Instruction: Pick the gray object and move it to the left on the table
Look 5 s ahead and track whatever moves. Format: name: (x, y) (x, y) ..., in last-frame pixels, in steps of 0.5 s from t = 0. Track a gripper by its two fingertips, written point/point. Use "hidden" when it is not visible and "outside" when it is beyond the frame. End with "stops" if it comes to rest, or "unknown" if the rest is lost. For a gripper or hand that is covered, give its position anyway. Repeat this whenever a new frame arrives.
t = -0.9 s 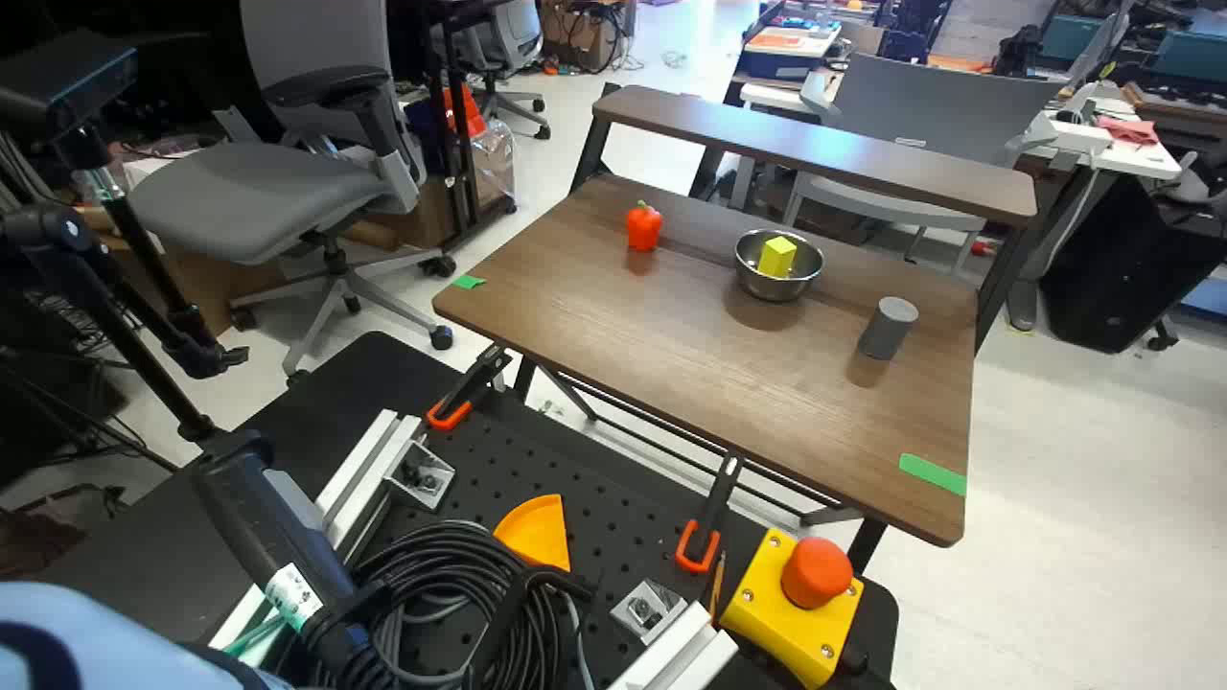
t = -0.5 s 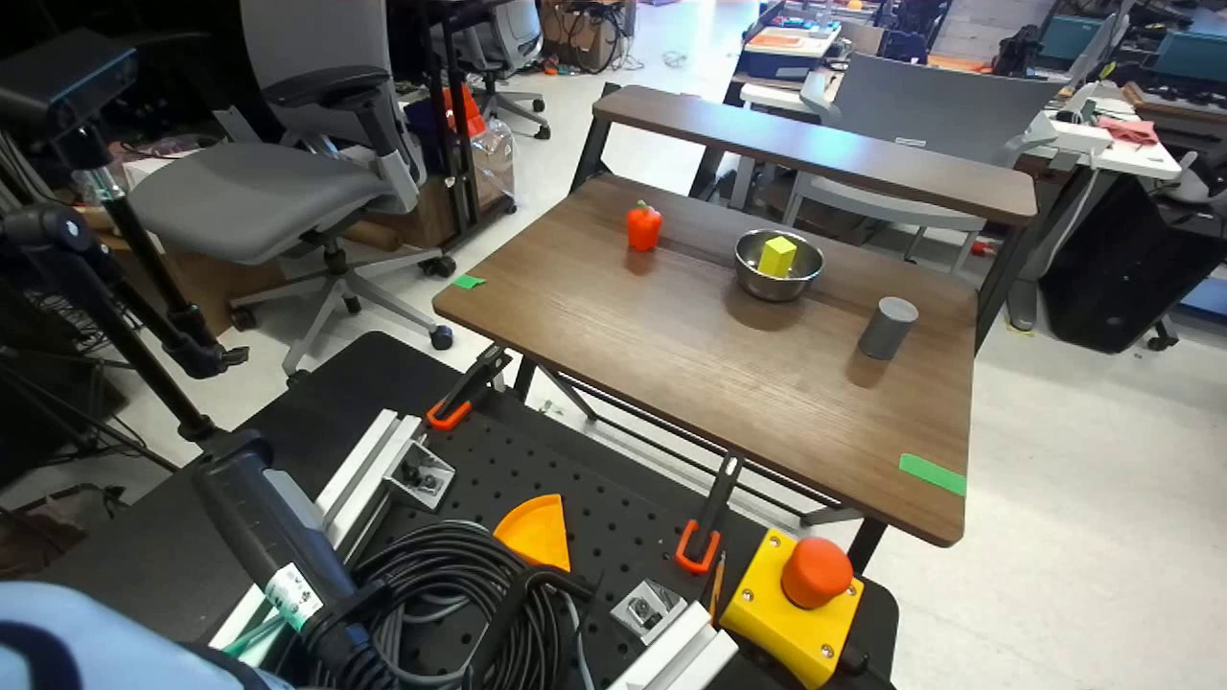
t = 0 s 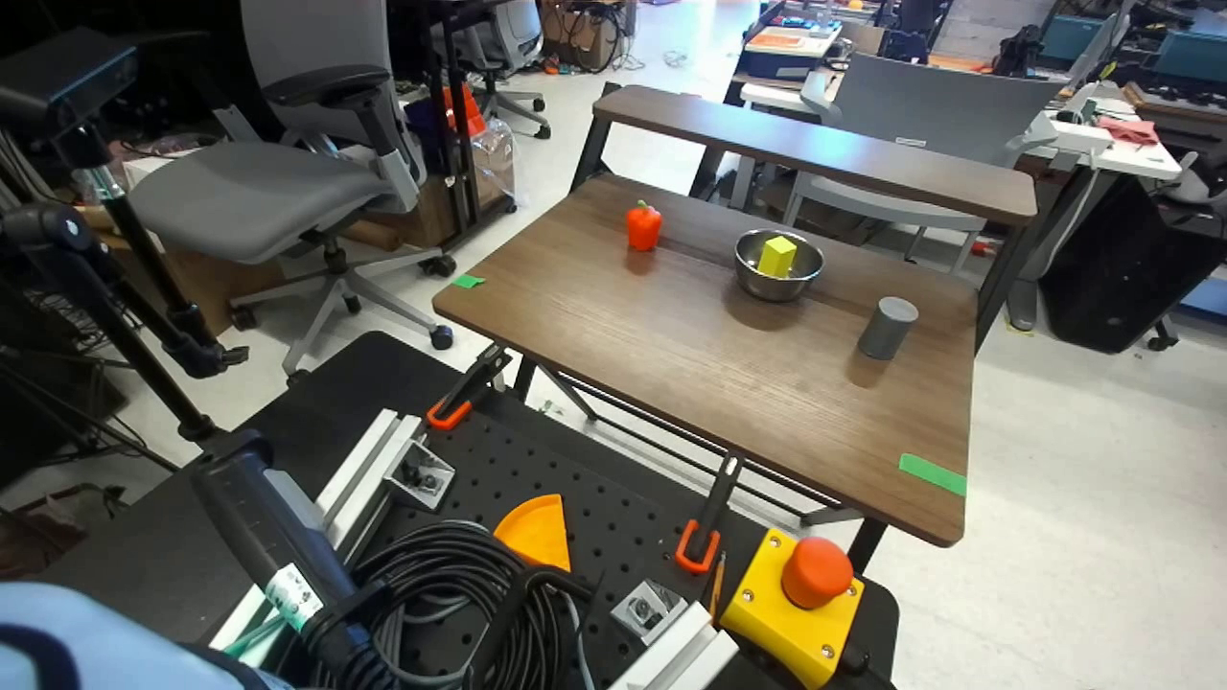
gray cylinder: (886, 328) (886, 328) (886, 328) (886, 328) (886, 328) (888, 326) (888, 314) (817, 279) (747, 245) (703, 243) (697, 285)
gripper: outside (1044, 127)/(918, 112) (975, 242)/(884, 216) (947, 300)/(867, 272) (933, 325)/(857, 298) (920, 336)/(864, 317) (921, 320)/(883, 307) (892, 218)/(852, 213) (769, 210)/(731, 209) (722, 249)/(686, 248) (716, 293)/(680, 292)

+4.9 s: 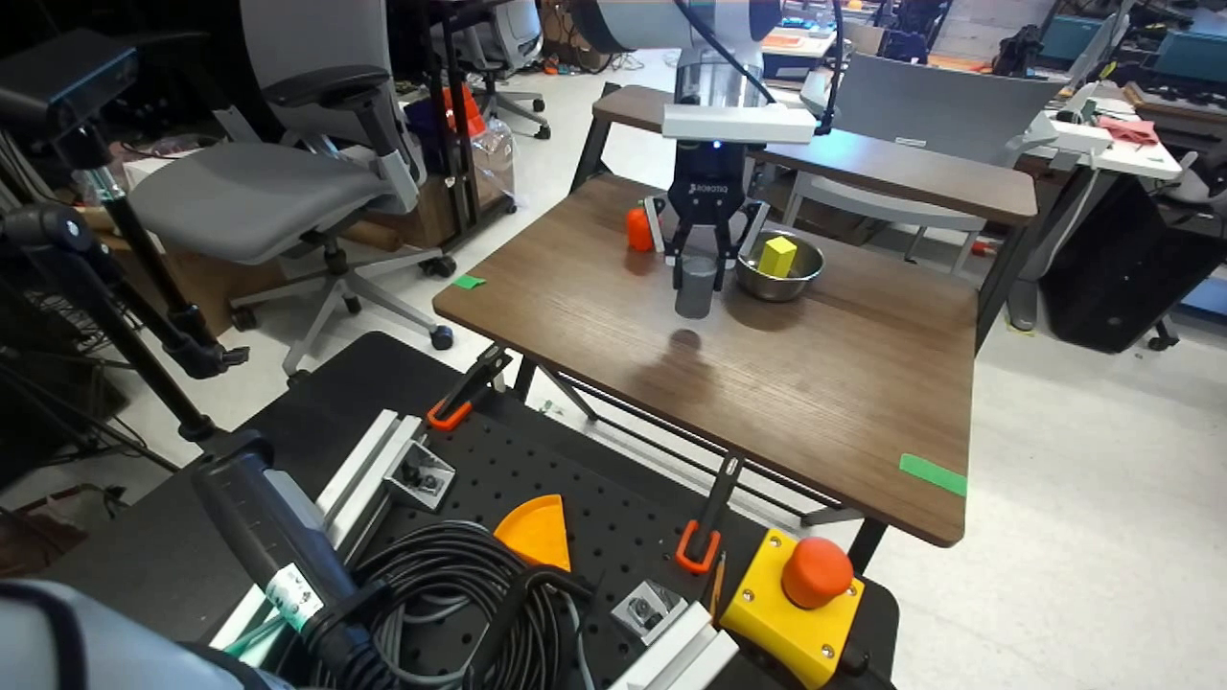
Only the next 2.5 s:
gripper: (716, 289)/(680, 288) (727, 288)/(691, 289) (733, 273)/(696, 274) (725, 315)/(691, 315) (729, 319)/(690, 318) (766, 316)/(693, 309)

